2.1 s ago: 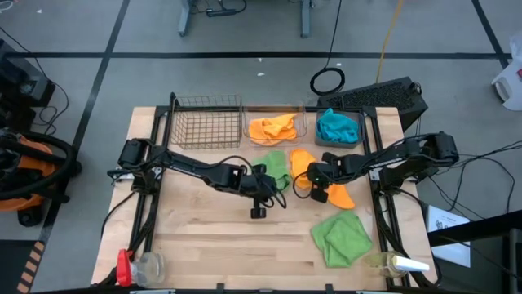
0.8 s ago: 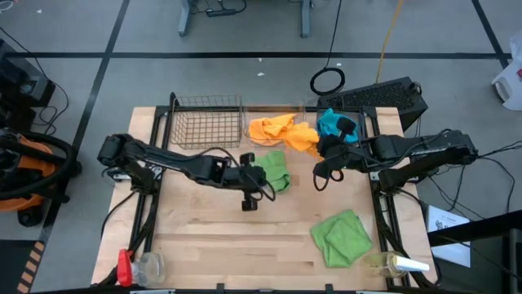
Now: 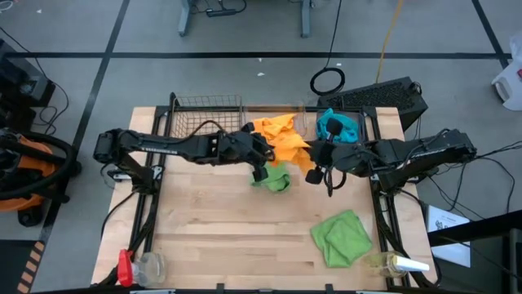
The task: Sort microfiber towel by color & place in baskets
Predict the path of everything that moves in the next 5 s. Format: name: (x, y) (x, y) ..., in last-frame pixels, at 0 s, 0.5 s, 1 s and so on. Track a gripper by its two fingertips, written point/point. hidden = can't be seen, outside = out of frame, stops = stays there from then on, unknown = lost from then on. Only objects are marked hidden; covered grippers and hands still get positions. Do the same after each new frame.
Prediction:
orange microfiber towel: (290, 149) (281, 128) (272, 121) (270, 119) (276, 118) (276, 119) (271, 121) (268, 122) (269, 124) (271, 126) (272, 128)
robot's left gripper: (275, 148)/(276, 152) (266, 148)/(267, 154) (258, 152)/(259, 157) (254, 152)/(256, 157) (252, 155)/(254, 160) stops
robot's right gripper: (300, 142)/(300, 142) (292, 118)/(292, 117) (279, 108)/(279, 108) (276, 105)/(276, 105) (290, 96)/(291, 96) (283, 107)/(283, 107) (271, 118)/(271, 118) (270, 120)/(270, 120) (268, 128)/(268, 127) (269, 128)/(269, 128) (271, 131)/(271, 131)

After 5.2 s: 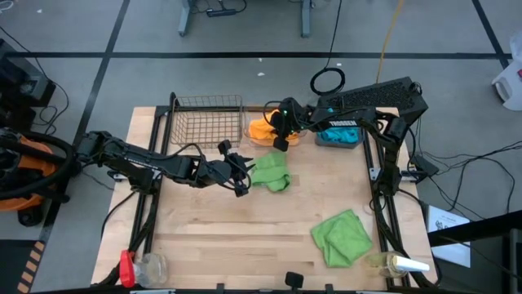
robot's left gripper: (253, 159)/(255, 164) (253, 159)/(255, 164) (253, 159)/(255, 164) (253, 159)/(255, 164) (253, 159)/(255, 164) (253, 161)/(255, 165) (262, 178)/(264, 183) (263, 195)/(265, 201) (266, 178)/(269, 193) (264, 175)/(265, 189) (265, 175)/(266, 184)
robot's right gripper: (271, 131)/(271, 131) (272, 135)/(272, 133) (273, 133)/(275, 127) (277, 132)/(280, 123) (284, 128)/(288, 116) (297, 162)/(300, 148) (292, 188)/(295, 175) (295, 196)/(298, 184) (300, 202)/(302, 190) stops

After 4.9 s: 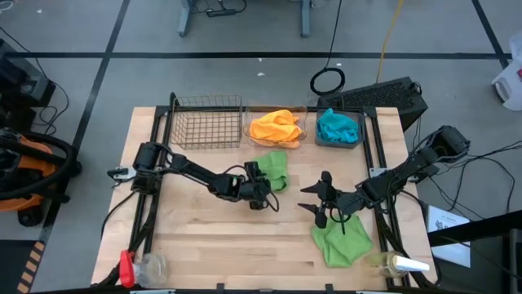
green microfiber towel: (270, 171) (269, 171) (267, 169) (265, 167) (263, 166) (256, 151) (241, 129) (233, 122) (228, 117) stops
robot's left gripper: (265, 173)/(266, 185) (265, 180)/(265, 181) (266, 180)/(266, 181) (262, 174)/(262, 175) (259, 166)/(259, 167) (251, 151)/(251, 152) (234, 131)/(235, 132) (228, 121)/(229, 122) (221, 115)/(222, 115) (218, 109)/(218, 109) (217, 110)/(218, 111)

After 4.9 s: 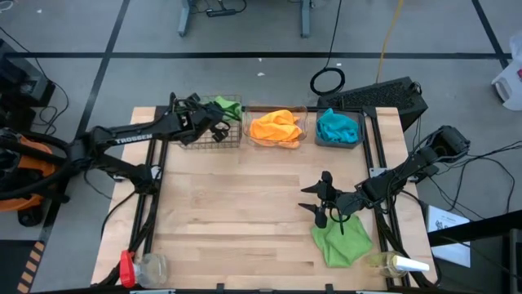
green microfiber towel: (224, 114) (227, 119) (226, 123) (225, 123) (224, 124) (223, 127) stops
robot's left gripper: (216, 110)/(216, 110) (221, 115)/(221, 116) (218, 119)/(219, 120) (216, 121)/(217, 121) (216, 120)/(218, 122) (216, 123)/(220, 127) (217, 126)/(221, 131) (234, 141)/(237, 148) (251, 160)/(252, 169) (254, 177)/(255, 185) (259, 185)/(259, 193)
robot's right gripper: (299, 204)/(301, 191) (299, 204)/(301, 191) (299, 204)/(302, 191) (299, 204)/(302, 191) (299, 204)/(302, 191) (299, 204)/(302, 191) (300, 203)/(302, 191) (307, 213)/(310, 201) (331, 223)/(334, 211) (342, 239)/(345, 225) (340, 236)/(345, 219)

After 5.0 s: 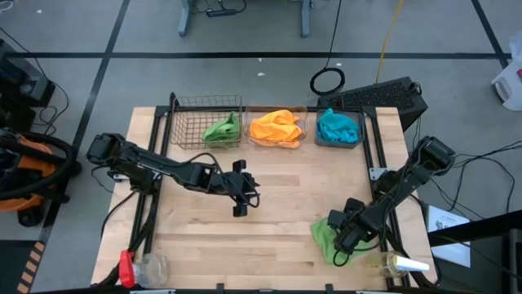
green microfiber towel: (340, 238) (324, 226) (309, 215) (299, 202) (294, 189) (293, 188) (293, 191) (292, 191) (287, 188) (263, 175) (224, 143)
robot's left gripper: (259, 186)/(259, 194) (261, 188)/(261, 196) (265, 192)/(265, 201) (268, 196)/(269, 205) (272, 189)/(276, 205) (272, 188)/(278, 203) (280, 193)/(283, 209) (284, 199)/(285, 204) (283, 198)/(283, 198) (257, 175)/(257, 176) (216, 127)/(217, 127)
robot's right gripper: (340, 236)/(345, 220) (334, 231)/(335, 228) (318, 216)/(318, 215) (302, 202)/(303, 201) (302, 192)/(302, 192) (301, 192)/(301, 192) (301, 192)/(301, 192) (300, 190)/(301, 190) (298, 194)/(302, 187) stops

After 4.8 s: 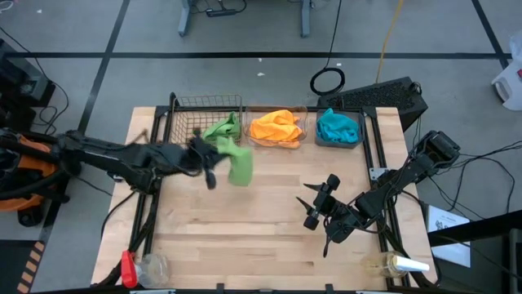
green microfiber towel: (237, 161) (206, 116) (208, 121) (210, 127) stops
robot's left gripper: (234, 151)/(234, 151) (201, 107)/(201, 107) (206, 109)/(207, 109) (200, 123)/(201, 124) (203, 131)/(204, 133) (201, 127)/(206, 132) (199, 125)/(206, 132) (199, 124)/(209, 132) (201, 125)/(201, 126) (195, 130)/(195, 130) (209, 132)/(209, 132)

